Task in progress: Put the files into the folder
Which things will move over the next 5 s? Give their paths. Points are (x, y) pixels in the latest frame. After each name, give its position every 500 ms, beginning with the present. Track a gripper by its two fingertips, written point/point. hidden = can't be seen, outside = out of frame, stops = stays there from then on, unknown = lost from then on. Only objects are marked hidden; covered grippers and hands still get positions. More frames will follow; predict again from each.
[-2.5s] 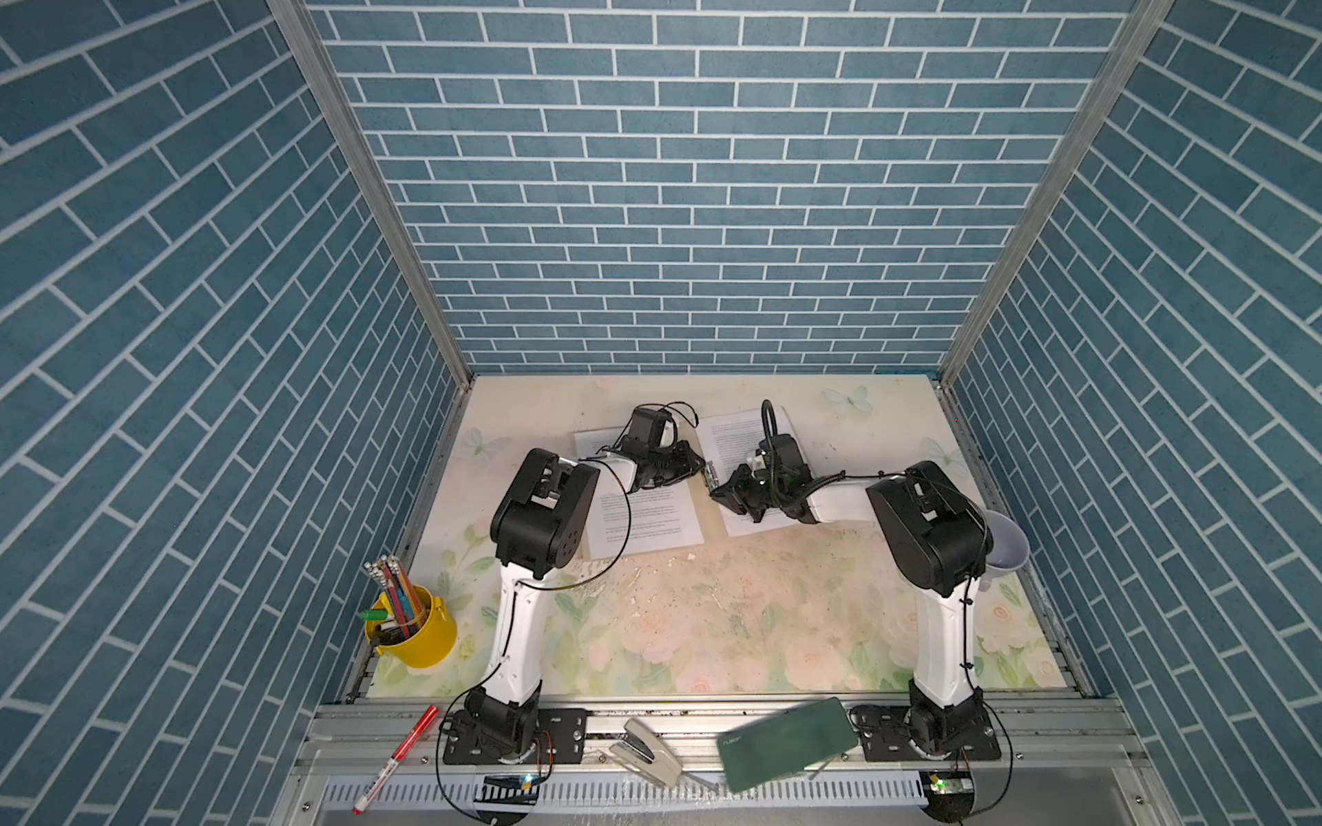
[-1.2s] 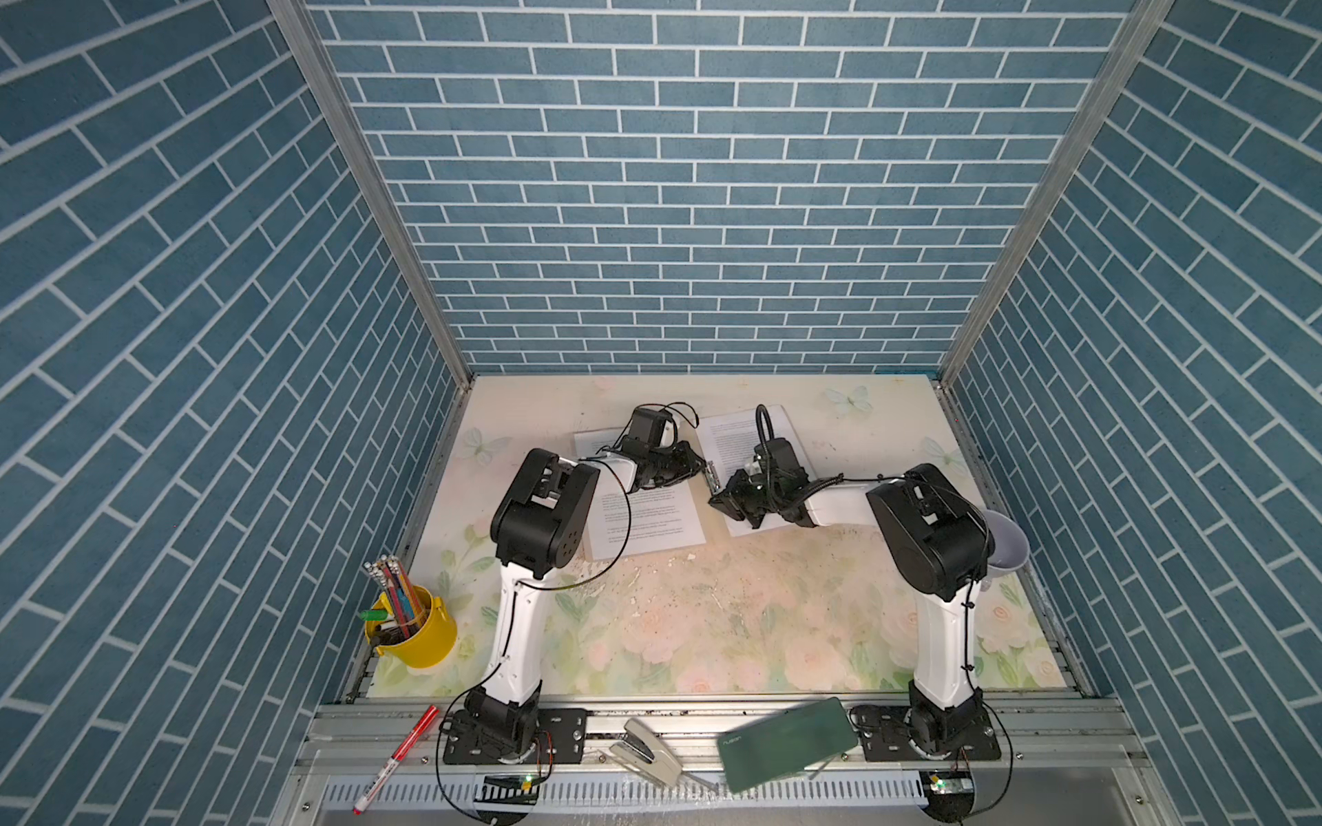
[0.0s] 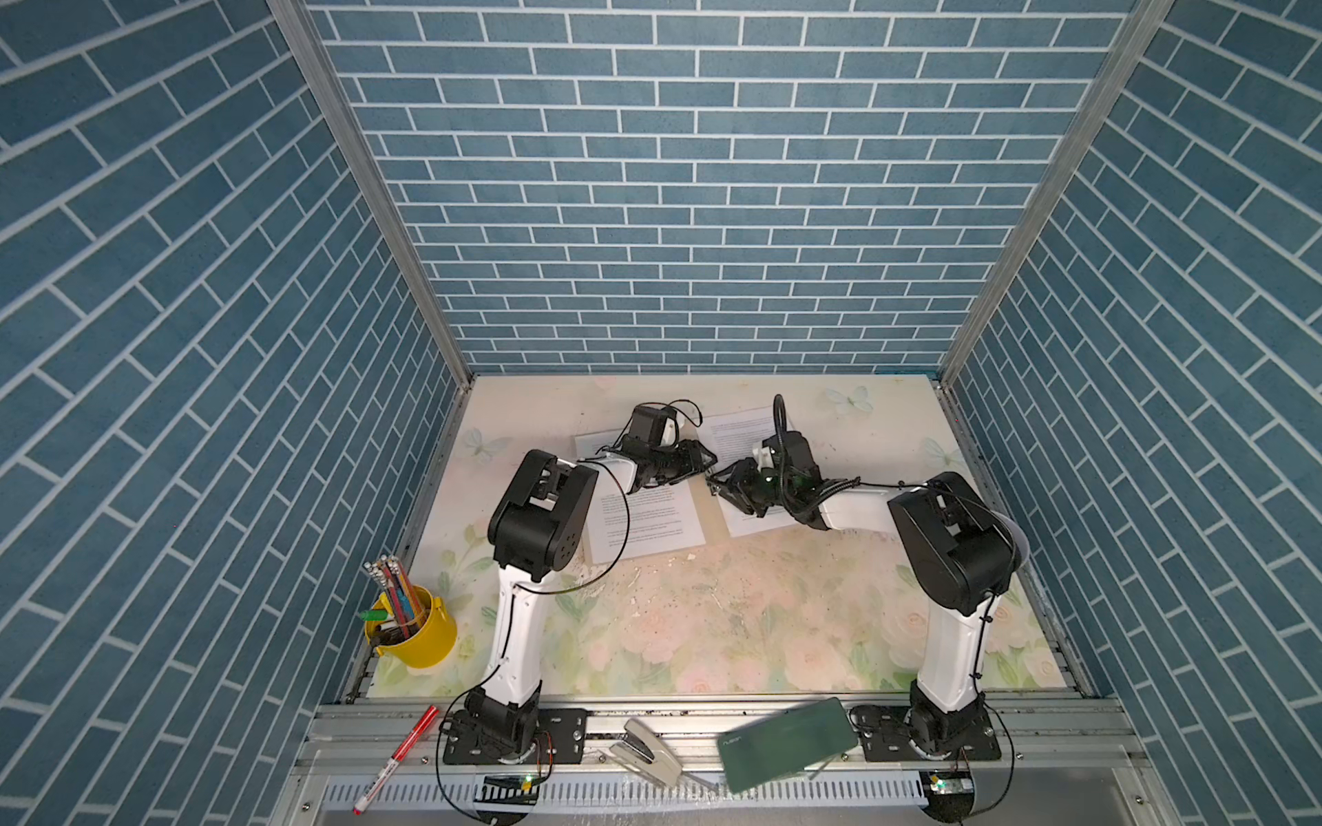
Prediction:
robot's left gripper: (698, 467)/(716, 460) (690, 470)/(715, 459) (667, 468)/(705, 455) (621, 487)/(666, 475) (569, 516)/(615, 498) (563, 528)/(608, 508) (575, 528)/(617, 508) (585, 523)/(625, 504) (587, 524)/(622, 500) (587, 520)/(618, 494) (594, 502)/(619, 475)
robot's right gripper: (711, 478)/(720, 490) (746, 465)/(757, 478) (787, 461)/(814, 480) (813, 459)/(845, 481) (807, 462)/(832, 481) stops

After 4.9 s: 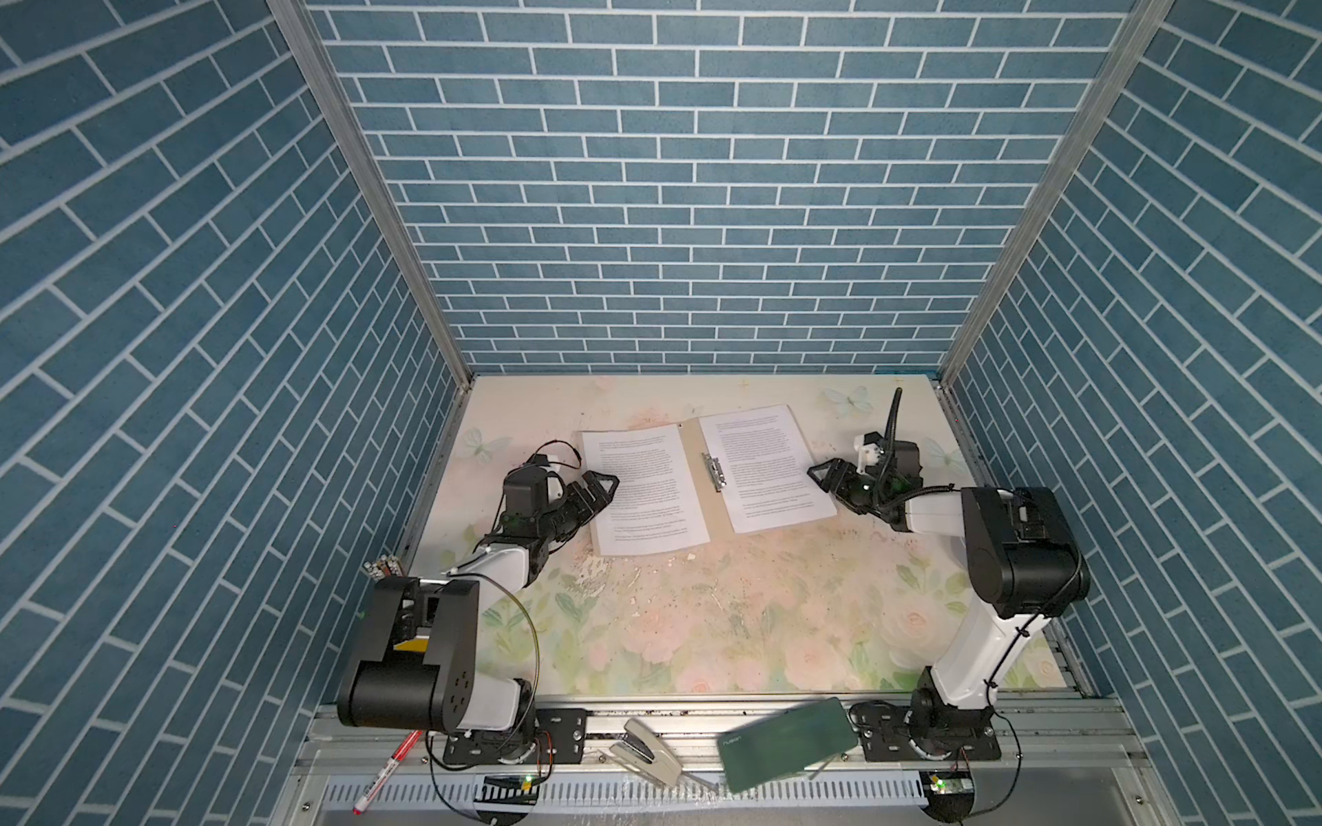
tan clip folder with printed sheets: (704, 479) (709, 471) (714, 462) (723, 456) (736, 452) (742, 461) stops
robot's left gripper: (591, 507)/(618, 481) (597, 483)/(619, 458) (615, 452)/(642, 431) (652, 431)/(685, 417) (725, 428)/(762, 424) (748, 442)/(784, 439) (664, 464)/(706, 459) (590, 489)/(639, 483) (535, 490)/(589, 485) (507, 498)/(560, 497) (509, 494)/(561, 492)
robot's right gripper: (808, 472)/(827, 487) (808, 473)/(826, 488) (797, 478)/(815, 492) (783, 484)/(801, 498) (791, 489)/(810, 504) (836, 494)/(864, 512) (882, 489)/(928, 505) (897, 497)/(948, 510) (883, 490)/(933, 499) stops

